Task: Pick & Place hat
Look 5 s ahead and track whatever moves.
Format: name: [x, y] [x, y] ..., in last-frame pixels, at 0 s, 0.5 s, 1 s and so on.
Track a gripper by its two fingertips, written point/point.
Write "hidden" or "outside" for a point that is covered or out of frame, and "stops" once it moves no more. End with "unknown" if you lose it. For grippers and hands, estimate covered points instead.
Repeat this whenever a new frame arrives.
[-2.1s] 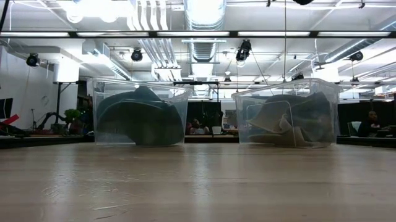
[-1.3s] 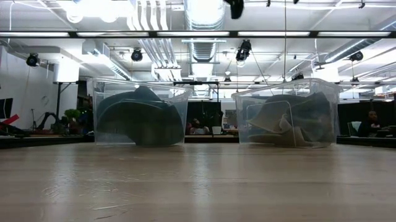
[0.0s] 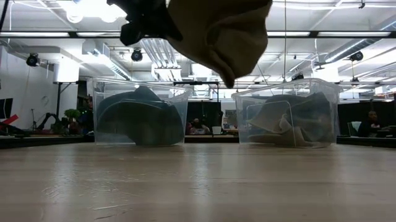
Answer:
tan cloth hat: [220, 32] [226, 35] [225, 39] [244, 44] [264, 44] [279, 51] [285, 75] [285, 97] [286, 103] stops
robot's left gripper: [177, 36]/[177, 36] [181, 39]/[181, 38] [180, 38]/[181, 37] [182, 34]/[186, 27] [185, 12]/[189, 3] [186, 8]/outside [186, 8]/outside [186, 8]/outside [186, 8]/outside [186, 8]/outside [182, 17]/[185, 9]
robot's right gripper: outside outside outside [225, 7]/[225, 7] [244, 13]/[244, 13] [262, 34]/[262, 34] [266, 64]/[266, 64] [265, 92]/[265, 92] [266, 106]/[267, 106] [267, 96]/[273, 96] [256, 64]/[261, 68]

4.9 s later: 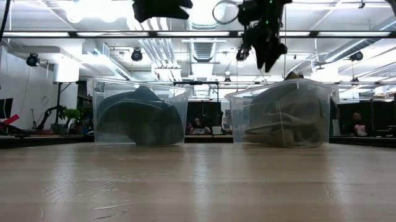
robot's left gripper: [184, 13]/[187, 4] [183, 14]/[185, 10] outside [146, 3]/[146, 3] [116, 20]/[116, 20] [101, 37]/[101, 37] [97, 45]/[97, 45] [97, 48]/[97, 48] stops
robot's right gripper: [259, 70]/[265, 74] [259, 34]/[259, 34] outside outside [317, 15]/[317, 15] [325, 32]/[325, 32] [325, 57]/[325, 57] [317, 66]/[317, 66] stops

